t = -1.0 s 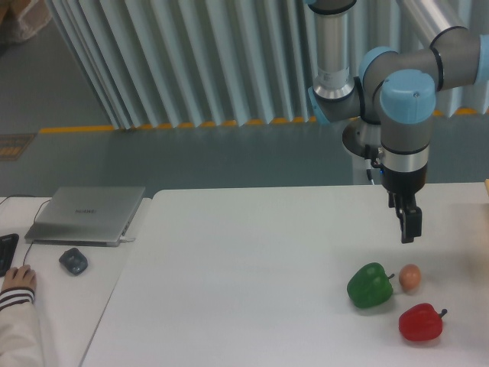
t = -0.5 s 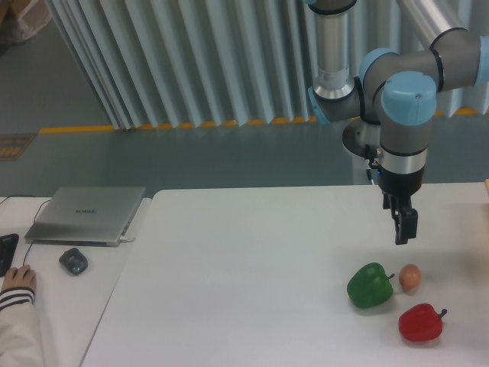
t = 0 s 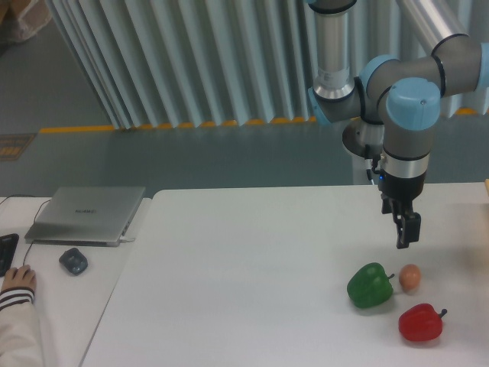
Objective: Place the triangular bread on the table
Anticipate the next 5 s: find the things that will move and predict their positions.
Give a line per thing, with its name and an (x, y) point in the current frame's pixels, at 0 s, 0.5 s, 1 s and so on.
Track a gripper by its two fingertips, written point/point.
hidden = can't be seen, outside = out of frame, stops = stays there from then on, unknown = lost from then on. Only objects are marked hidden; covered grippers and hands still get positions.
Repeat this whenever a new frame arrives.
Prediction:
triangular orange bread: hidden hidden hidden hidden hidden hidden hidden hidden hidden (469, 231) (447, 242)
gripper: (403, 245)/(389, 213) (437, 248)/(422, 218) (487, 249)/(476, 218) outside outside outside outside outside outside (487, 235)/(484, 226) (440, 248)/(436, 239)

